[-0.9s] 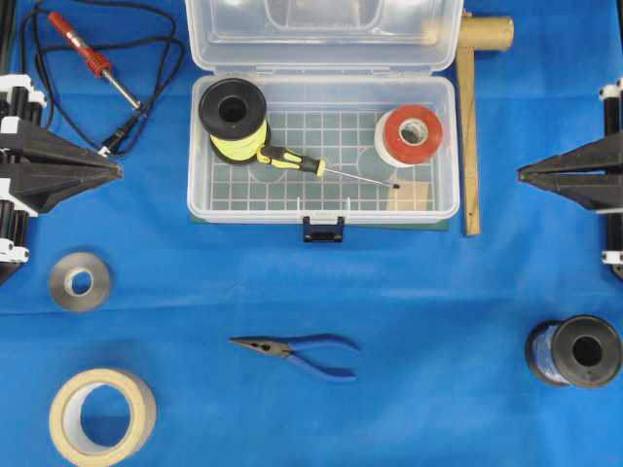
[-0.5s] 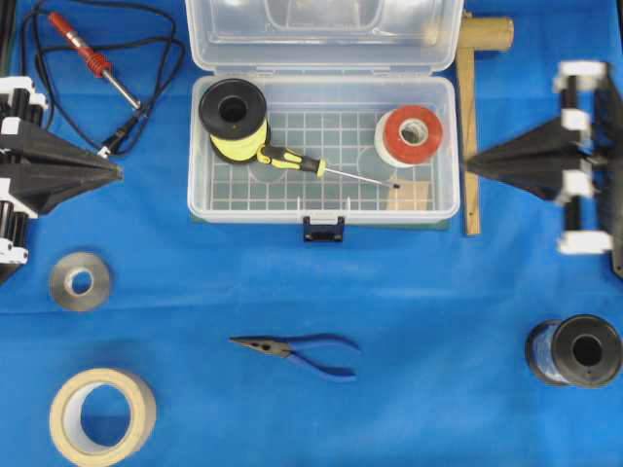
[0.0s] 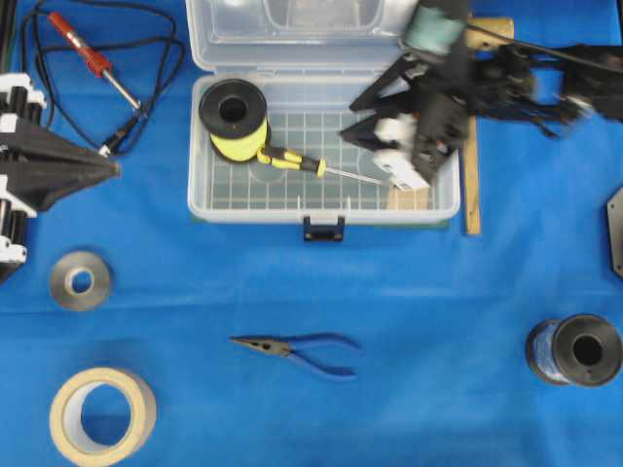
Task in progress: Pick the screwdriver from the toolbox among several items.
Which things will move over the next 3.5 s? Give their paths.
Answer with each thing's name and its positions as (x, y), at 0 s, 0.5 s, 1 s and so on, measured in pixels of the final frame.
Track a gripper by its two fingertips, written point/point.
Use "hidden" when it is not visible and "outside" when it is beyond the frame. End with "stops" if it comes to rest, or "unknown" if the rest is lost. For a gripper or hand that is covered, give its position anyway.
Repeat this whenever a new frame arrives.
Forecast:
yellow and black screwdriver: (326, 168) (326, 168) (326, 166) (327, 159) (308, 276) (311, 292) (314, 308) (316, 317)
robot's left gripper: (109, 168)/(108, 175) (107, 162)/(107, 169) (107, 162)/(106, 169) (103, 159)/(102, 166) (100, 153)/(99, 160) (102, 154)/(101, 161) (98, 153)/(98, 160) (96, 154)/(95, 161)
robot's right gripper: (338, 140)/(357, 103) (283, 169)/(312, 130) (295, 172)/(309, 152) (291, 158)/(304, 139) (269, 285)/(276, 259) (277, 329)/(281, 305) (280, 329)/(284, 305) (286, 313)/(297, 252)

